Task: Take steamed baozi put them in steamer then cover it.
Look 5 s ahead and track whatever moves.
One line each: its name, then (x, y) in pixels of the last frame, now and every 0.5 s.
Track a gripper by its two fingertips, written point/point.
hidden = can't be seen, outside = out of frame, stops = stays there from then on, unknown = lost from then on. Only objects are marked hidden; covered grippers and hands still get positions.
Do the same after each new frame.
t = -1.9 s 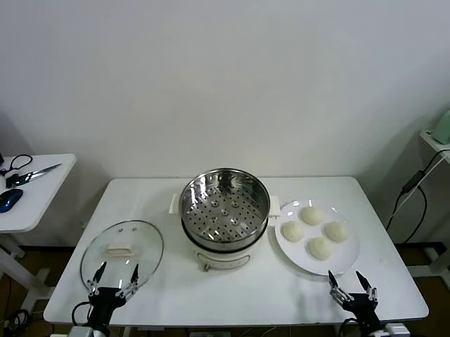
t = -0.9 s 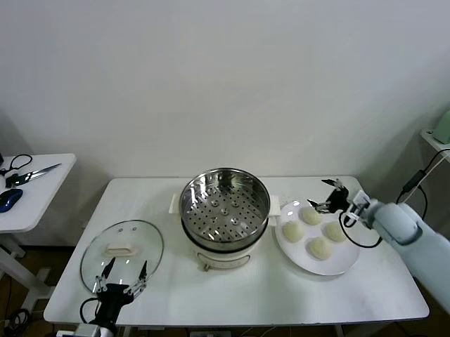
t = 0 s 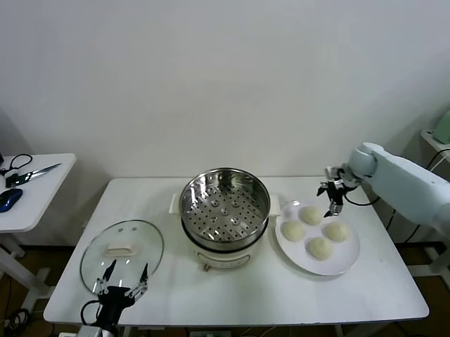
white baozi: (312, 216) (311, 215) (309, 213) (288, 169) (238, 168) (229, 189) (225, 192) stops
robot's left gripper: (116, 263)/(146, 266) (116, 265)/(146, 269) (115, 265)/(146, 268) (119, 262)/(150, 265) (122, 257)/(153, 260) (126, 260)/(157, 263) (127, 261)/(158, 264) (130, 261)/(161, 264) (130, 258)/(161, 261) (131, 256)/(162, 260) (131, 261)/(162, 264)
robot's right gripper: (315, 199)/(321, 220) (308, 207)/(313, 226) (306, 197)/(311, 214) (267, 147)/(282, 164) (219, 176)/(242, 182) (218, 191)/(239, 194) (213, 193)/(234, 196) (219, 184)/(244, 190) (275, 162)/(294, 181) (301, 197)/(310, 220) (296, 215)/(301, 238)

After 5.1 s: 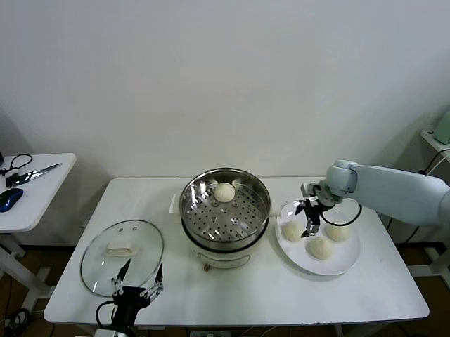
white baozi: (293, 231) (292, 230) (292, 222) (291, 199) (257, 201) (222, 204) (200, 207) stops
robot's left gripper: (130, 262)/(161, 265) (129, 264)/(160, 267) (128, 263)/(160, 266) (129, 261)/(161, 264) (133, 258)/(164, 261) (133, 259)/(164, 263) (133, 260)/(164, 264) (135, 260)/(166, 264) (137, 255)/(168, 259) (132, 253)/(163, 257) (132, 257)/(163, 261)
robot's right gripper: (294, 217)/(299, 239) (289, 219)/(293, 240) (292, 218)/(295, 234) (287, 169)/(292, 187) (224, 166)/(230, 185) (202, 190)/(206, 209) (197, 201)/(200, 219) (208, 186)/(214, 210) (289, 183)/(298, 208) (324, 220)/(331, 245) (322, 233)/(327, 257)

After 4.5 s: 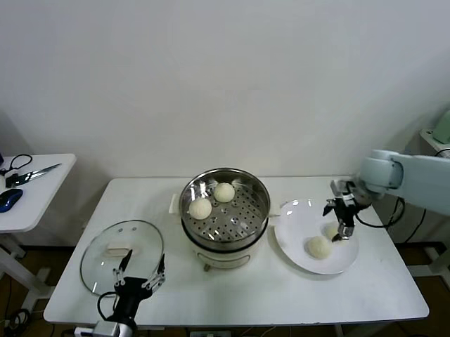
white baozi: (319, 247) (319, 243) (318, 240) (317, 236) (286, 176) (243, 187) (226, 219) (224, 231) stops
robot's left gripper: (132, 253)/(163, 257) (132, 257)/(163, 261) (130, 257)/(162, 261) (131, 256)/(162, 260) (132, 257)/(163, 261) (131, 257)/(163, 261) (129, 260)/(161, 264) (129, 260)/(161, 264) (130, 260)/(162, 263) (126, 257)/(158, 260) (123, 259)/(155, 261)
robot's right gripper: (324, 220)/(331, 245) (322, 233)/(327, 257) (314, 238)/(318, 260) (312, 224)/(317, 243) (277, 161)/(294, 177) (225, 189)/(248, 196) (212, 225)/(235, 228) (211, 234)/(233, 237) (214, 217)/(242, 225) (283, 167)/(304, 188) (331, 189)/(342, 213)

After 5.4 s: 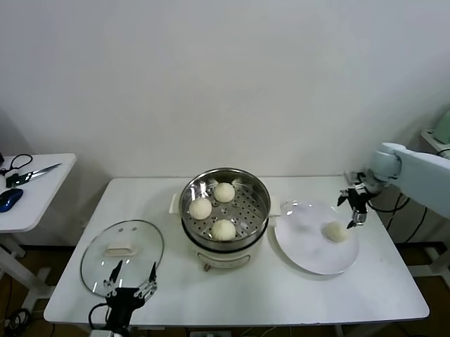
white baozi: (337, 231) (337, 231) (337, 231) (319, 186) (257, 175) (246, 198) (246, 202) (246, 205) (245, 209) stops
robot's left gripper: (122, 263)/(154, 265) (119, 265)/(151, 267) (117, 264)/(150, 266) (122, 261)/(155, 263) (123, 260)/(156, 263) (119, 260)/(152, 263) (118, 259)/(152, 262) (117, 258)/(151, 260) (109, 254)/(143, 257) (103, 250)/(137, 254) (97, 250)/(131, 255)
robot's right gripper: (337, 207)/(346, 230) (334, 220)/(341, 242) (336, 223)/(341, 241) (315, 179)/(321, 198) (256, 167)/(263, 188) (245, 189)/(252, 210) (244, 199)/(252, 219) (243, 190)/(251, 214) (236, 135)/(232, 161) (290, 120)/(270, 137) (347, 167)/(322, 175)

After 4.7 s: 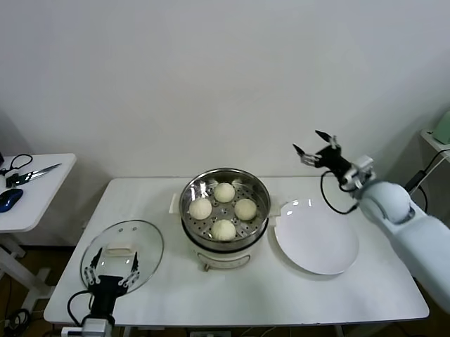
glass lid with white handle: (122, 258) (122, 258) (122, 258) (122, 258) (122, 258) (120, 257) (135, 236) (154, 209) (190, 195) (229, 199) (230, 203)
robot's left gripper: (102, 250)/(136, 254) (85, 247)/(118, 253) (97, 249)/(114, 262) (105, 242)/(113, 256) (106, 230)/(113, 245) (110, 237)/(113, 243) (98, 222)/(100, 223) (106, 178)/(107, 180) (168, 170)/(169, 172) (217, 174)/(218, 176) (221, 180)/(222, 182)
robot's right gripper: (316, 131)/(293, 145) (356, 198)/(330, 204) (362, 239)/(334, 241) (370, 255)/(340, 255) (370, 262)/(341, 261) (369, 260)/(339, 259) (371, 259)/(340, 259) (368, 256)/(337, 256) (362, 249)/(333, 249) stops

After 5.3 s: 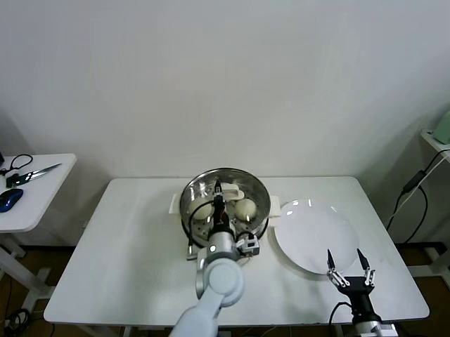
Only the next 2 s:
robot's left gripper: (217, 183)/(217, 185) (214, 182)/(214, 187) (210, 182)/(214, 198) (197, 182)/(216, 202) (123, 204)/(155, 212)

